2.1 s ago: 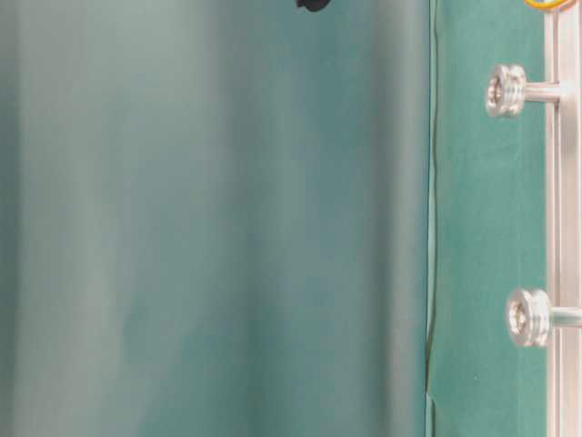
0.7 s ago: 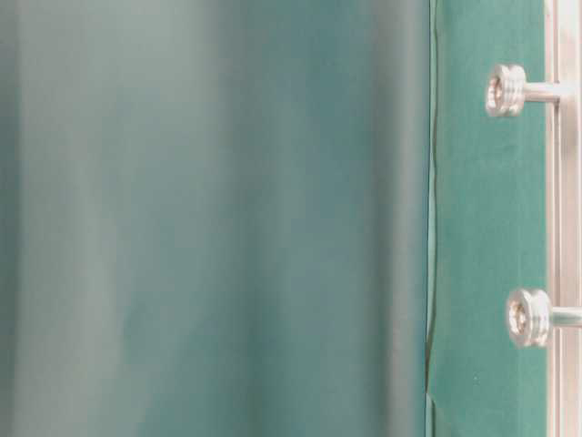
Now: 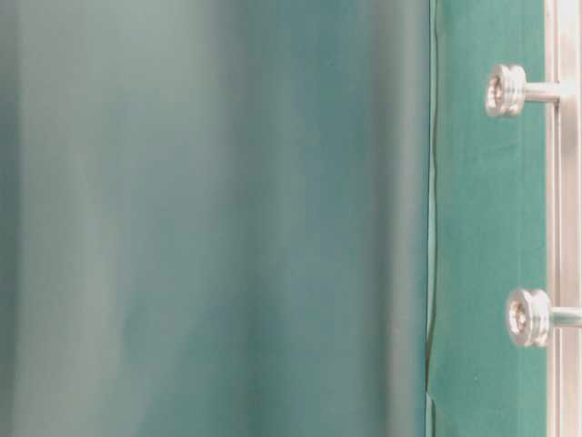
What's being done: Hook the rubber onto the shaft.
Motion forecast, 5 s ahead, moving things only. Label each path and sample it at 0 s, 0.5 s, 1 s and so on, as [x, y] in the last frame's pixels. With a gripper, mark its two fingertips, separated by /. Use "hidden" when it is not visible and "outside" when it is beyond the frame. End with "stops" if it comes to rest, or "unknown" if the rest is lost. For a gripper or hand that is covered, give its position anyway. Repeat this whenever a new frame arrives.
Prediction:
orange rubber band: hidden [426, 0] [417, 36] [412, 69] [411, 76] [422, 82] [437, 88] [443, 91] [453, 84] [467, 76] [476, 61]
black gripper: outside outside outside [388, 14]/[386, 25] [387, 14]/[384, 26] [399, 23]/[397, 35] [416, 34]/[413, 45] [423, 38]/[420, 50] [435, 28]/[432, 40] [447, 16]/[444, 28] [461, 0]/[457, 7]

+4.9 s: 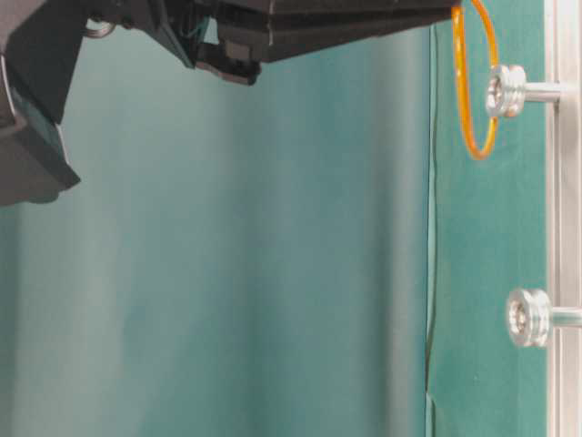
orange rubber band: [476, 62] [480, 55] [480, 62] [479, 69] [480, 83] [481, 99] [482, 106] [471, 140] [468, 158] [470, 169] [471, 180]
black gripper: [459, 0]/[456, 8] [467, 0]/[464, 0] [468, 29]/[466, 27] [470, 59]/[468, 54] [469, 94]/[468, 86] [468, 130]/[468, 119] [470, 147]/[470, 135] [444, 221]/[445, 208] [436, 260]/[436, 247] [434, 284]/[435, 270] [433, 307]/[434, 294]

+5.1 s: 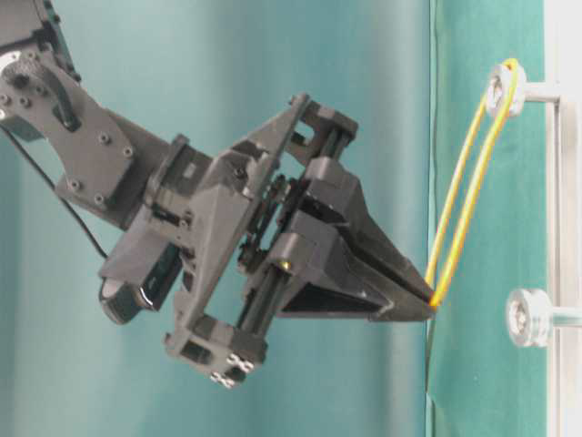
orange rubber band: [471, 182] [482, 193] [493, 204] [497, 208] [501, 210] [504, 211] [509, 213] [517, 216] [519, 217] [526, 213] [527, 210]
black gripper: [433, 312]/[434, 300] [456, 333]/[456, 320] [483, 354]/[482, 341] [492, 360]/[491, 347] [499, 362]/[498, 349] [507, 365]/[506, 352] [524, 369]/[522, 356] [539, 376]/[537, 363] [544, 378]/[542, 365] [566, 347]/[564, 334] [567, 307]/[566, 296]

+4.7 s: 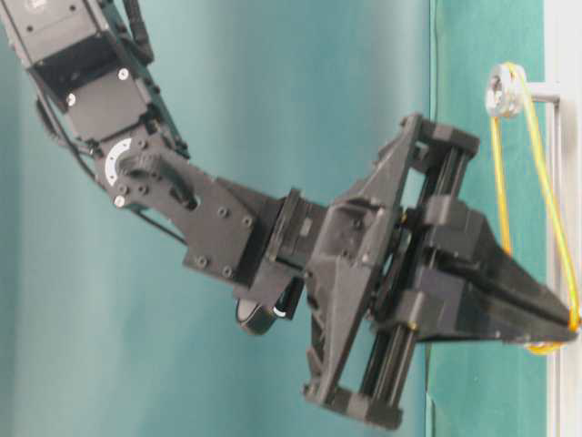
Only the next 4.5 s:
black gripper: [575, 334]/[573, 321] [562, 290]/[562, 279] [550, 245]/[551, 237] [547, 239]/[549, 223] [546, 243]/[550, 216] [540, 271]/[549, 195] [454, 270]/[474, 182] [391, 257]/[410, 179] [368, 235]/[373, 184] [349, 217]/[342, 188]

